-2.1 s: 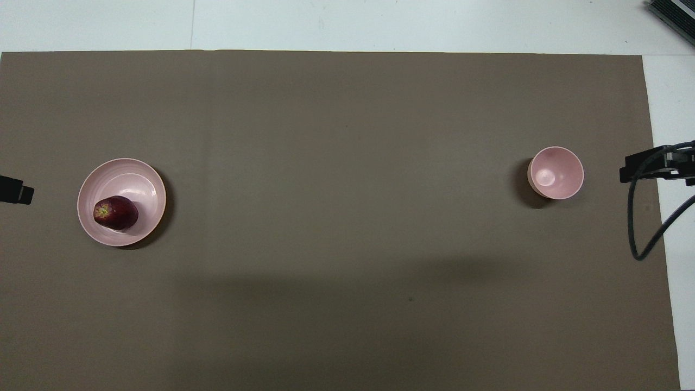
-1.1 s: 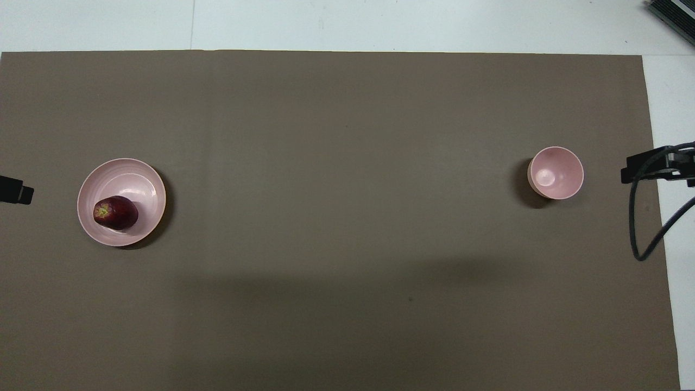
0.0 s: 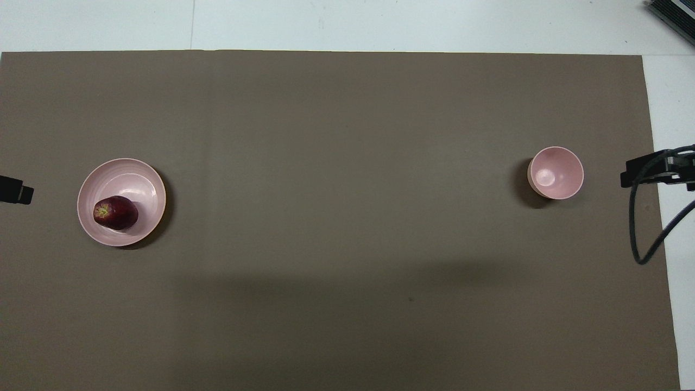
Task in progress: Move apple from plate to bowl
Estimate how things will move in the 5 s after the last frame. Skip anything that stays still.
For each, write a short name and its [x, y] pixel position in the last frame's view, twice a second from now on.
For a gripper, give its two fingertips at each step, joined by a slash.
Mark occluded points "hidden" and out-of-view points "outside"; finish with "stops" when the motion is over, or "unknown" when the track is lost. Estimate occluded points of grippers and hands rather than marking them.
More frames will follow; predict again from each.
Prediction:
robot's right gripper: [689, 184]/[627, 180] [687, 195]/[625, 192] [684, 202]/[623, 198] [677, 212]/[616, 204] [670, 218]/[611, 207] [654, 224]/[597, 208] [592, 239]/[542, 211] [538, 238]/[494, 203] [506, 243]/[470, 200] [470, 236]/[441, 191] [424, 232]/[401, 185]

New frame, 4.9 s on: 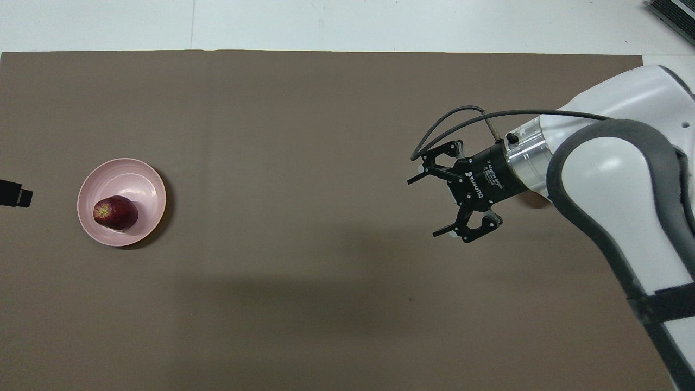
dark red apple: [115, 213] [115, 213] [115, 213] [114, 213] [111, 215] [112, 215] [112, 214] [107, 205] [103, 191] [128, 184] [178, 185]
robot's left gripper: [22, 198]/outside [49, 195]/outside [91, 204]/[44, 198] [124, 203]/[83, 198] [124, 211]/[93, 207] [125, 211]/[94, 207] [125, 209]/[93, 206] [120, 200]/[88, 197] [110, 185]/[76, 181] [138, 178]/[107, 177] [191, 172]/[166, 175]
robot's right gripper: [434, 231]/[410, 184] [390, 225]/[375, 176] [368, 220]/[357, 171] [349, 218]/[342, 170] [330, 219]/[326, 171] [325, 220]/[321, 172] [312, 218]/[312, 169] [294, 227]/[294, 178] [285, 238]/[286, 190] [273, 247]/[275, 199] [262, 250]/[266, 203]

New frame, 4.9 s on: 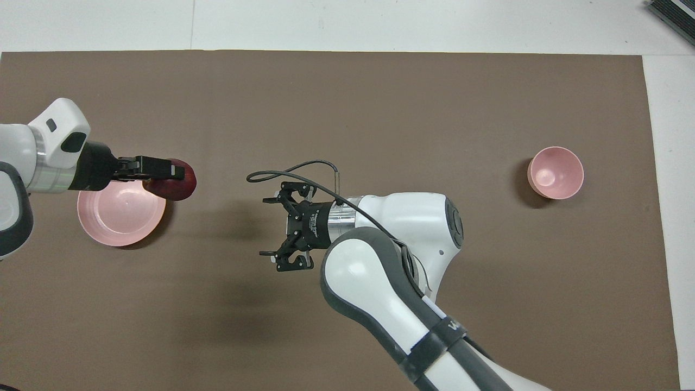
dark red apple: [169, 180] [211, 204] [235, 221] [246, 228] [252, 225] [256, 219] [266, 216] [289, 213] [333, 208] [382, 205] [438, 191]
robot's left gripper: [179, 171]/[154, 174] [225, 194]/[202, 196] [249, 220]/[224, 221] [264, 220]/[239, 223] [264, 217]/[239, 221] [267, 210]/[240, 215] [267, 211]/[230, 211] [231, 203]/[191, 202] [186, 197]/[140, 192] [132, 160]/[81, 151] [53, 170]/outside
robot's right gripper: [263, 251]/[266, 203] [250, 251]/[257, 203] [250, 250]/[257, 203] [248, 251]/[255, 204] [245, 246]/[251, 208] [247, 240]/[253, 201] [257, 236]/[260, 197] [286, 229]/[283, 189] [340, 223]/[327, 186] [392, 214]/[369, 185] [453, 191]/[424, 170]

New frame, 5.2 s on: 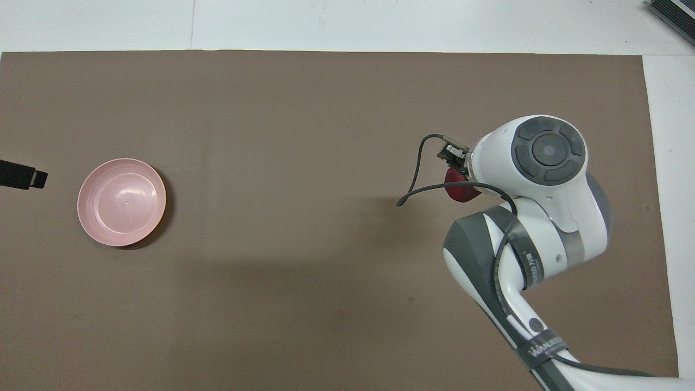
dark red apple: [464, 182] [529, 172] [570, 171] [566, 174] [553, 173] stops
robot's left gripper: [37, 179]/outside [30, 190]/outside [13, 206]/outside [11, 213]/outside [7, 213]/outside [6, 213]/outside [7, 211]/outside [6, 208]/outside [7, 202]/outside stops
robot's right gripper: [484, 181]/[454, 161] [553, 167]/[521, 150] [602, 169]/[569, 155] [575, 170]/[545, 160] [585, 161]/[545, 149] [589, 153]/[546, 143] [570, 161]/[532, 141] [567, 158]/[524, 144] [580, 165]/[532, 159] [612, 171]/[558, 169] [631, 188]/[575, 187]

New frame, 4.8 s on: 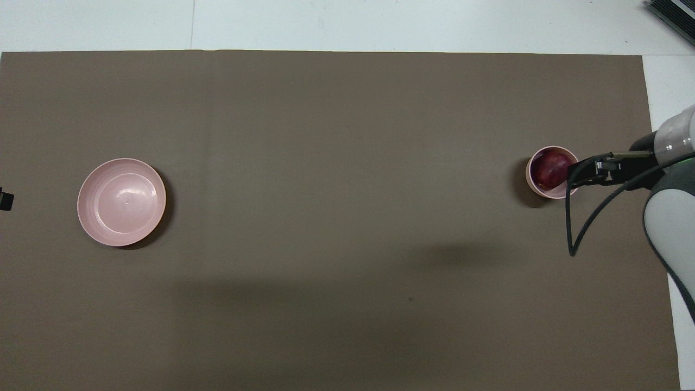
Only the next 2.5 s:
robot's right gripper: [626, 184]/[571, 182] [643, 194]/[585, 192] [642, 193]/[584, 191] [648, 178]/[589, 179] stops

